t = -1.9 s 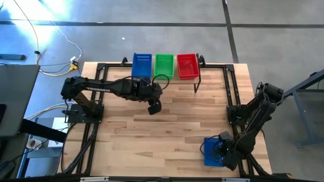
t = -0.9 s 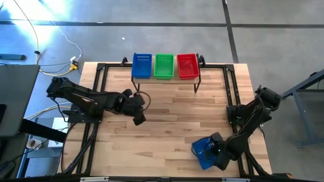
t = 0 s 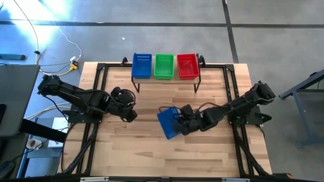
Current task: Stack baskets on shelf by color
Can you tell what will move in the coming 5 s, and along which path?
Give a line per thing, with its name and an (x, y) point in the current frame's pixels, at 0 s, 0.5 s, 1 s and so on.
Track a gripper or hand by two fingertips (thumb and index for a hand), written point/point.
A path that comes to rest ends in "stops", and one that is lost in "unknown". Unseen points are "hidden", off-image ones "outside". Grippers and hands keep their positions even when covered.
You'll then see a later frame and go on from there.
blue plastic basket: (171, 123) (165, 115) (160, 105) (157, 100) (157, 99) (155, 99) (155, 98) (154, 99) (152, 96) (148, 86) (141, 66)
robot's left gripper: (134, 101)/(136, 103) (134, 101)/(136, 104) (137, 100)/(141, 103) (143, 101)/(147, 104) (146, 99)/(150, 102) (146, 96)/(149, 99) (147, 96)/(147, 96) (146, 95)/(146, 95) (145, 93)/(145, 93) (142, 81)/(142, 81) (134, 59)/(134, 59)
robot's right gripper: (178, 119)/(178, 119) (172, 109)/(172, 109) (166, 99)/(166, 99) (164, 95)/(164, 95) (164, 96)/(164, 96) (162, 96)/(162, 96) (162, 96)/(162, 96) (159, 99)/(161, 97) (160, 98)/(165, 95) (164, 98)/(168, 94) (167, 93)/(171, 89)

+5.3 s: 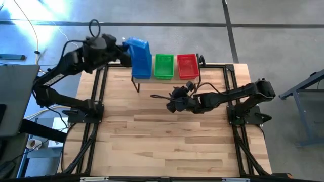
blue plastic basket: (137, 53) (137, 43) (140, 54) (141, 58) (140, 60) (141, 62) (142, 63) stops
robot's left gripper: (129, 46)/(129, 46) (128, 36)/(128, 36) (132, 47)/(132, 47) (135, 51)/(135, 51) (132, 54)/(132, 54) (132, 54)/(132, 54) (135, 57)/(135, 57) (133, 55)/(134, 56) (134, 53)/(136, 54) (136, 45)/(138, 47) (141, 43)/(142, 46)
robot's right gripper: (169, 92)/(173, 88) (171, 95)/(174, 90) (172, 97)/(176, 93) stops

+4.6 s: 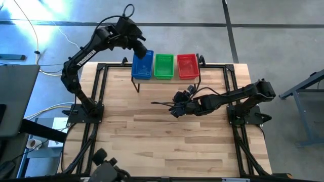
human hand: outside (103, 172)/(100, 164) (106, 170)/(104, 162) (110, 165)/(107, 158) (112, 163)/(108, 157) (112, 163)/(109, 157) (110, 163)/(108, 157) (105, 163)/(103, 156) (102, 164)/(99, 157) (103, 167)/(100, 161) (104, 168)/(101, 161)
robot's left gripper: (140, 43)/(142, 45) (141, 44)/(142, 47) (142, 48)/(142, 51) (143, 49)/(143, 52) (143, 50)/(143, 53) (143, 51)/(143, 51) (144, 49)/(144, 49) (142, 46)/(142, 46) (142, 46)/(142, 46) (142, 51)/(142, 51) (143, 51)/(143, 52)

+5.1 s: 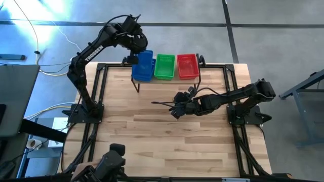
human hand: (104, 168)/(101, 161) (108, 166)/(106, 159) (111, 164)/(108, 158) outside outside outside outside outside outside outside outside
robot's left gripper: (143, 51)/(143, 52) (143, 50)/(143, 51) (145, 49)/(145, 50) (146, 48)/(146, 51) (142, 44)/(142, 48) (137, 49)/(138, 52) (136, 62)/(137, 65) (137, 68)/(138, 71) (129, 65)/(131, 68) (125, 60)/(127, 62) (125, 60)/(128, 62)
robot's right gripper: (173, 101)/(177, 96) (173, 100)/(177, 96) (173, 100)/(177, 96) (173, 100)/(177, 96) (165, 88)/(168, 83) (159, 72)/(162, 67) (158, 60)/(162, 54) (158, 43)/(163, 36) (156, 49)/(162, 45) (153, 59)/(159, 57) (152, 63)/(158, 61)

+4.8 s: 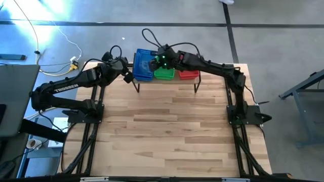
blue plastic basket: (144, 68) (146, 69) (147, 69) (149, 69) stops
robot's right gripper: (152, 61)/(159, 59) (154, 60)/(157, 59) (154, 58)/(155, 58) (154, 57)/(155, 57) (154, 54)/(154, 54) (154, 52)/(154, 52) (155, 57)/(155, 57) (156, 59)/(156, 59) stops

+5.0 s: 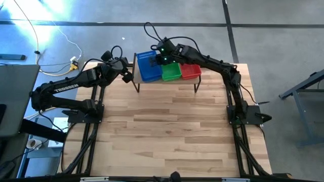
robot's left gripper: (124, 59)/(126, 61) (124, 59)/(126, 61) (124, 59)/(126, 61) (124, 58)/(126, 61) (117, 55)/(120, 57) stops
robot's right gripper: (156, 60)/(156, 59) (154, 60)/(156, 59) (154, 70)/(156, 67) (158, 75)/(158, 71) (156, 80)/(156, 77) (153, 78)/(153, 75) (148, 77)/(148, 74) (154, 74)/(154, 71) (158, 70)/(158, 67) (165, 72)/(165, 69) (162, 75)/(163, 72)

